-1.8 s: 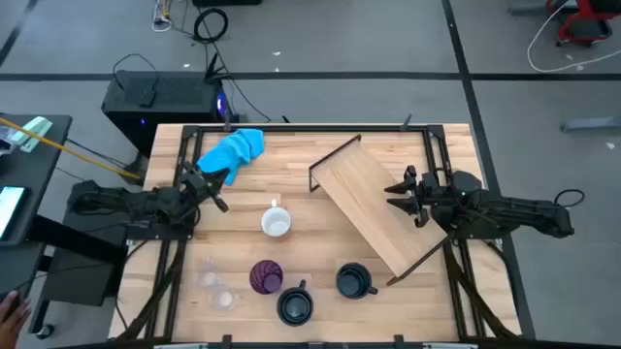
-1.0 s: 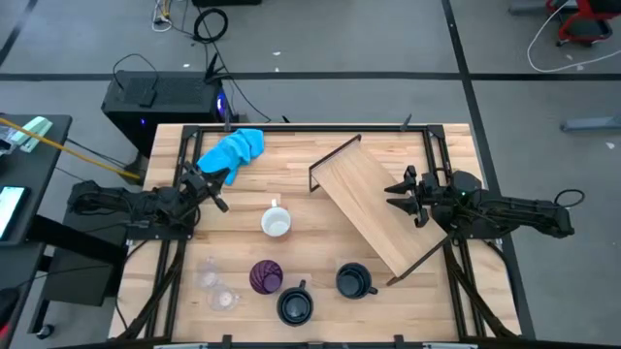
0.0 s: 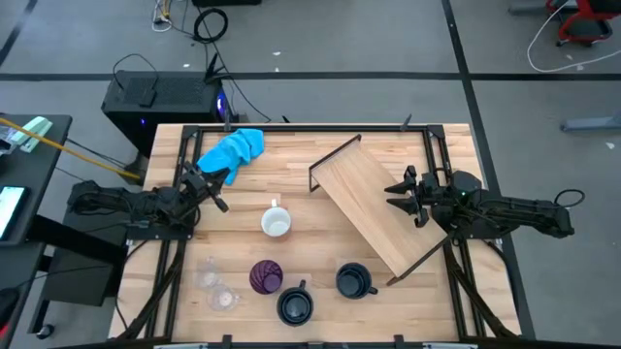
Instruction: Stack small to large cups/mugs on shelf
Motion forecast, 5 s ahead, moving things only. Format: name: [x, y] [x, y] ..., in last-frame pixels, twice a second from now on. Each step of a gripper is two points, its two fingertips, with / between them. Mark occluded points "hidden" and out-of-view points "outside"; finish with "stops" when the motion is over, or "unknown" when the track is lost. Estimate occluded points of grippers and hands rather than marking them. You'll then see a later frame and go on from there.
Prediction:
robot's left gripper: [229, 168]/[231, 169] [229, 168]/[231, 169] [229, 168]/[230, 169] [229, 168]/[230, 169] [229, 168]/[231, 169] [230, 169]/[231, 170] [230, 169]/[231, 170] [241, 196]/[241, 196] [245, 204]/[245, 206] [244, 206]/[243, 211] [239, 224]/[234, 235]
robot's right gripper: [386, 199]/[384, 189] [386, 199]/[384, 189] [386, 199]/[384, 189] [386, 199]/[384, 189] [386, 199]/[384, 189] [396, 190]/[393, 180] [409, 184]/[406, 173] [411, 172]/[408, 162] [391, 155]/[390, 146] [364, 155]/[364, 146] [354, 177]/[353, 168]

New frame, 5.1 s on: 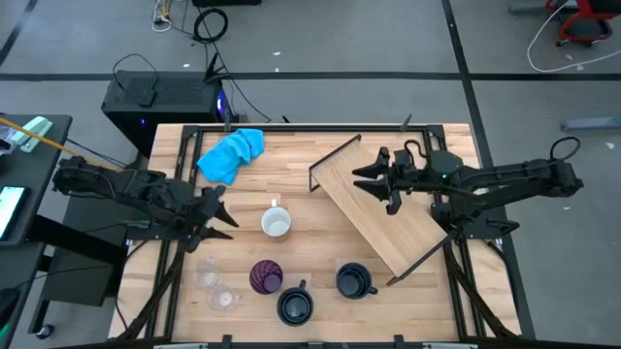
purple textured cup: [266, 277] [266, 277] [266, 277] [266, 277] [266, 277] [264, 275] [266, 272] [268, 268] [271, 259] [275, 236] [282, 216]
robot's left gripper: [238, 228]/[233, 240] [237, 246]/[230, 258] [242, 266]/[233, 276] [250, 277]/[240, 287] [256, 281]/[246, 290] [258, 283]/[251, 289] [255, 285]/[253, 286] [255, 280]/[255, 280] [253, 275]/[252, 276] [256, 253]/[256, 253] [267, 225]/[267, 226]
robot's right gripper: [352, 182]/[351, 172] [341, 196]/[339, 185] [321, 194]/[320, 183] [322, 205]/[321, 193] [323, 210]/[322, 198] [323, 210]/[322, 198] [324, 211]/[322, 199] [323, 211]/[322, 199] [318, 215]/[318, 204] [310, 231]/[310, 211] [305, 233]/[307, 209]

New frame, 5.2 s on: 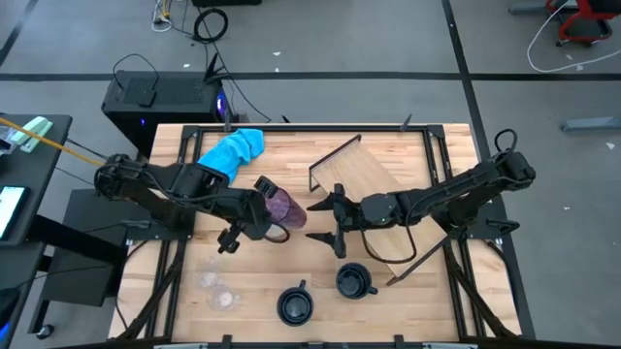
purple textured cup: [285, 208] [289, 209] [293, 209] [297, 208] [297, 208] [298, 208] [298, 207] [296, 206] [293, 206] [294, 200] [297, 191]
robot's left gripper: [270, 222]/[270, 223] [273, 222]/[272, 222] [280, 219]/[280, 221] [283, 220]/[283, 221] [283, 221]/[283, 221] [284, 220]/[283, 222] [286, 219]/[283, 223] [286, 211]/[277, 226] [276, 202]/[267, 220] [248, 217]/[239, 233] [236, 227]/[231, 237]
robot's right gripper: [304, 233]/[306, 208] [299, 230]/[301, 204] [294, 231]/[296, 204] [293, 229]/[295, 204] [293, 228]/[295, 204] [293, 228]/[295, 204] [291, 226]/[293, 202] [292, 226]/[295, 203] [293, 227]/[295, 203] [294, 224]/[296, 200] [299, 210]/[303, 187]

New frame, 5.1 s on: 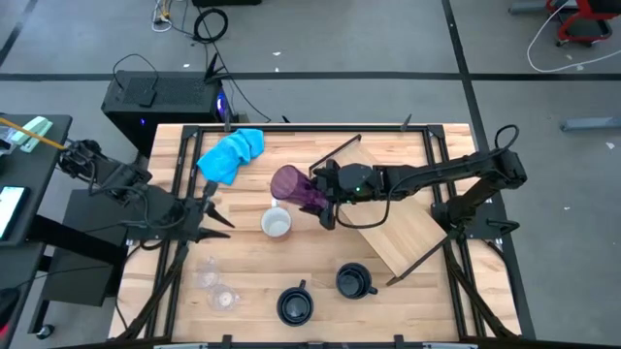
purple textured cup: [298, 189] [311, 180] [324, 172] [335, 171] [341, 173] [337, 175] [337, 175] [343, 173] [341, 169] stops
robot's left gripper: [235, 227]/[231, 236] [253, 203]/[252, 212] [260, 201]/[259, 208] [281, 189]/[281, 195] [299, 174]/[298, 184] [311, 169]/[311, 181] [315, 168]/[315, 179] [319, 166]/[319, 177] [314, 167]/[314, 178] [301, 164]/[301, 174] [296, 166]/[296, 176]
robot's right gripper: [299, 208]/[303, 185] [307, 196]/[311, 171] [323, 192]/[327, 167] [330, 191]/[334, 170] [333, 192]/[338, 171] [330, 193]/[335, 172] [330, 193]/[335, 173] [330, 192]/[336, 171] [330, 186]/[337, 165] stops

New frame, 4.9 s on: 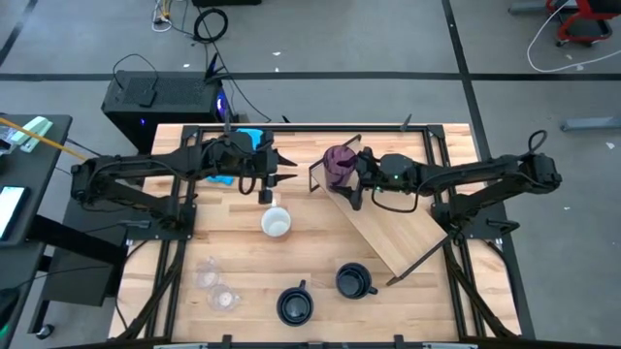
robot's left gripper: [297, 166]/[297, 176] [295, 168]/[295, 177] [284, 170]/[284, 179] [276, 181]/[274, 189] [275, 182]/[274, 190] [275, 182]/[274, 190] [275, 182]/[274, 190] [272, 191]/[271, 198] [254, 222]/[250, 229] [256, 235]/[253, 243] [248, 243]/[245, 250]
robot's right gripper: [329, 186]/[336, 163] [338, 188]/[345, 166] [342, 198]/[348, 178] [344, 192]/[353, 174] [345, 185]/[356, 169] [343, 181]/[355, 165] [341, 180]/[352, 164] [341, 179]/[353, 164] [339, 205]/[347, 188] [332, 231]/[336, 213] [321, 250]/[324, 230]

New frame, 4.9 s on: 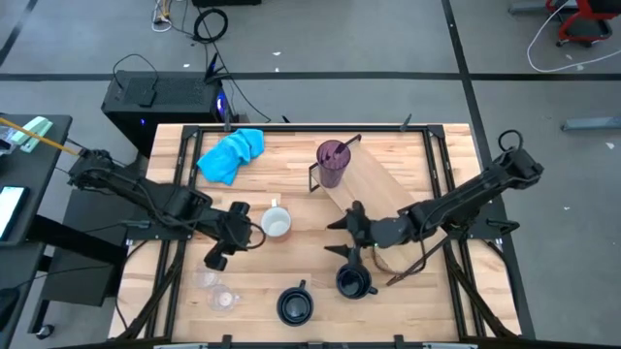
dark teal mug: [354, 281] [354, 281] [354, 281] hidden hidden hidden hidden hidden [346, 273] [344, 273] [340, 268]
robot's left gripper: [250, 243]/[246, 250] [245, 243]/[242, 250] [245, 245]/[242, 253] [240, 243]/[237, 250] [238, 241]/[234, 248] [238, 241]/[234, 248] stops
robot's right gripper: [323, 248]/[326, 228] [314, 270]/[317, 250] [315, 280]/[320, 262] [311, 285]/[317, 266] [317, 291]/[326, 273] [327, 294]/[338, 279] [333, 294]/[345, 280] [337, 294]/[345, 284] [339, 291]/[342, 287] [338, 291]/[338, 289] [335, 287]/[336, 285]

